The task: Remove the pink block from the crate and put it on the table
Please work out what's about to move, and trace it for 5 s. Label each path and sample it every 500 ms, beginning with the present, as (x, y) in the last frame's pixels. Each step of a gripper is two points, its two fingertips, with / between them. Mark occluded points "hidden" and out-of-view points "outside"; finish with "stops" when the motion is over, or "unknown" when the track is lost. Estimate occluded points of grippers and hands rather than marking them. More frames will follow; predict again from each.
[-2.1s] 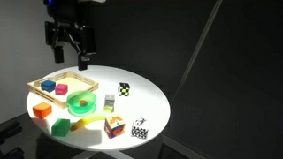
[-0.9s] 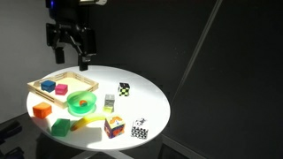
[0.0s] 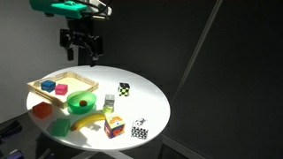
gripper: (91, 66)/(71, 61) (95, 60)/(75, 56) (91, 55)/(71, 52) (88, 55)/(70, 52) (83, 57)/(67, 53) (80, 57)/(65, 52) (80, 57)/(65, 52) (78, 57)/(62, 52) (74, 57)/(57, 52) (71, 60)/(53, 56) (71, 64)/(54, 61)

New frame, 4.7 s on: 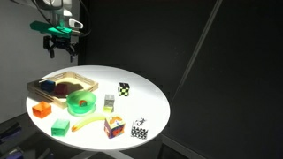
gripper: (71, 62)/(53, 59) (72, 66)/(54, 63) (70, 70)/(53, 67) (67, 74)/(50, 72) (67, 75)/(50, 72) (66, 76)/(49, 73) (67, 77)/(51, 75) (69, 79)/(53, 77) (69, 83)/(54, 81) (68, 84)/(53, 83) (70, 86)/(54, 84)

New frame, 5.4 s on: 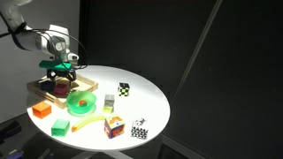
pink block: (61, 89) (62, 89) (62, 90) (62, 90) (63, 89) (63, 87) (63, 83) (68, 78) (73, 76) (77, 76) (82, 77)
gripper: (70, 86)/(55, 85) (70, 88)/(55, 86) (70, 89)/(55, 88) (68, 91)/(57, 90) (67, 90)/(58, 89) (67, 87)/(58, 87) (67, 83)/(58, 81) (71, 79)/(62, 77) (76, 76)/(67, 74) (80, 76)/(71, 74) (84, 78)/(76, 76)

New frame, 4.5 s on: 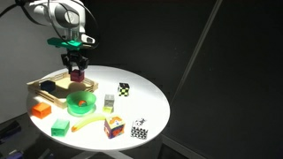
pink block: (77, 76) (82, 78) (86, 79) (89, 80) (93, 82) (96, 84) (101, 91) (108, 94) stops
gripper: (80, 76)/(71, 74) (85, 78)/(76, 76) (87, 81)/(79, 79) (91, 82)/(83, 80) (95, 82)/(88, 80) (98, 84)/(91, 82) (100, 85)/(92, 83) (102, 84)/(90, 81) (96, 83)/(84, 79) (88, 79)/(74, 75) (77, 74)/(62, 70)

